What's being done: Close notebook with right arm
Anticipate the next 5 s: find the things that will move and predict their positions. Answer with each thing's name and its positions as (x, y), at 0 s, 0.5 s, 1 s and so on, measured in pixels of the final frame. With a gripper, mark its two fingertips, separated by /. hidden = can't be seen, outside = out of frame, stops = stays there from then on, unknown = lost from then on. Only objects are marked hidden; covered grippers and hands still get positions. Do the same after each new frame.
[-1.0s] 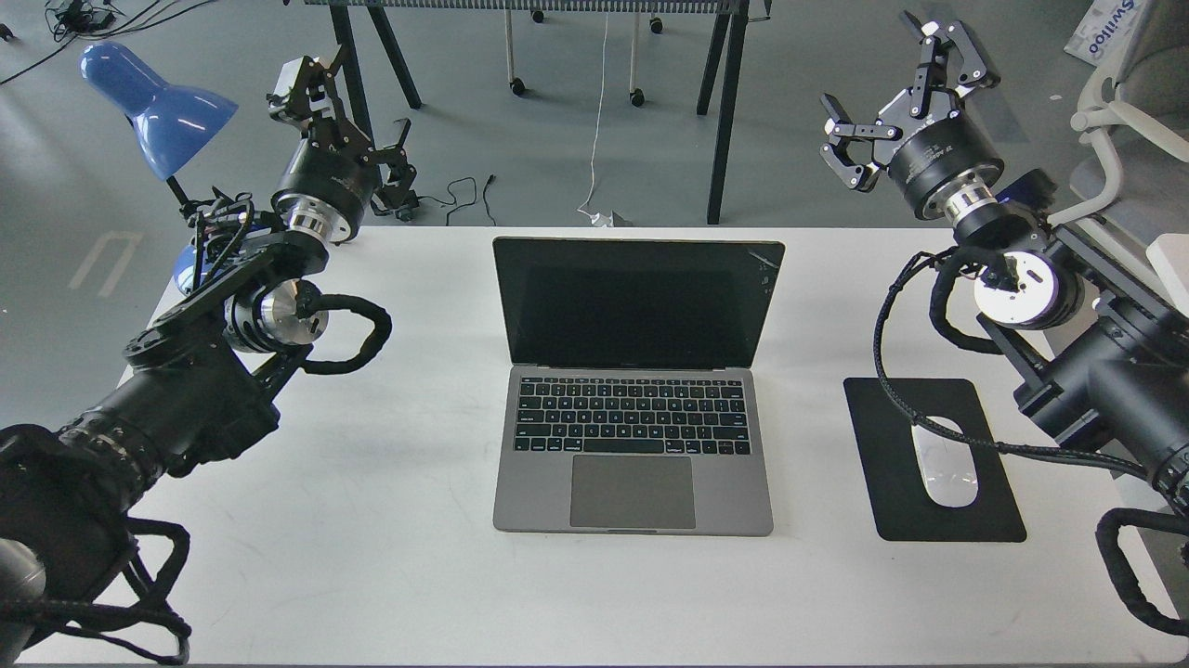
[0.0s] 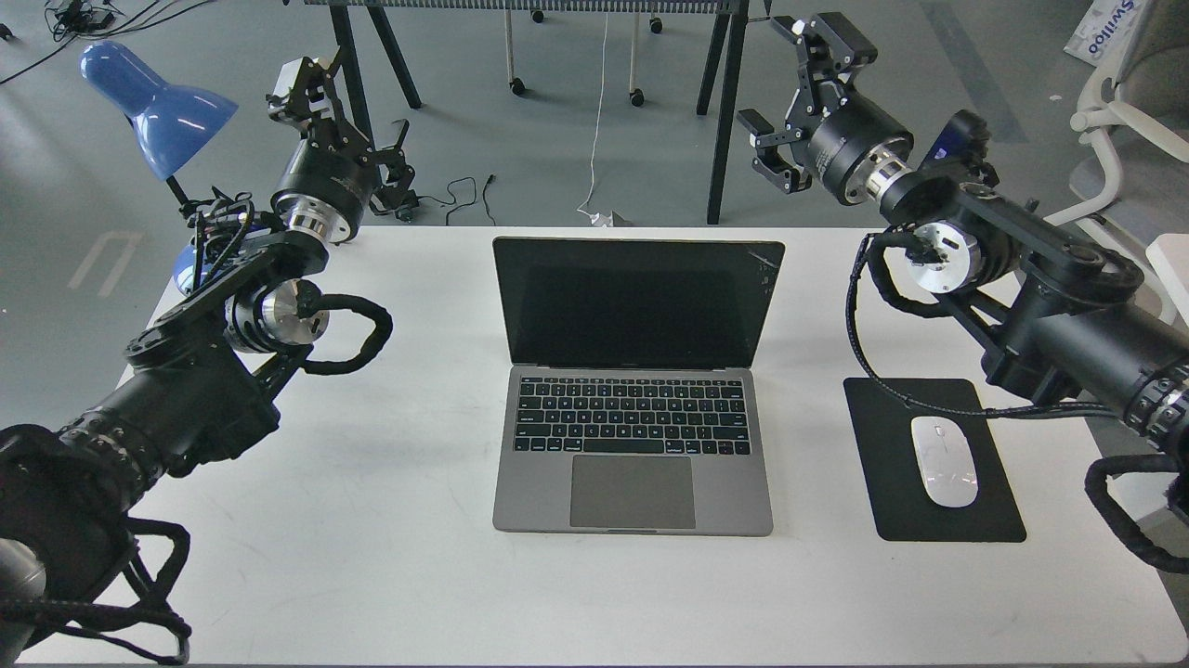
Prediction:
grey laptop: (635, 386) (635, 386) (635, 386) (635, 404) (633, 447) stops
robot's right gripper: (765, 21)/(737, 107) (666, 89)/(688, 156) (636, 126)/(664, 189) (605, 176)/(633, 240) (607, 299)/(631, 365) (625, 425)/(653, 485) (643, 448)/(671, 507) (659, 231)/(671, 298) (779, 32)/(750, 114) (838, 19)/(781, 97) (862, 17)/(794, 92)

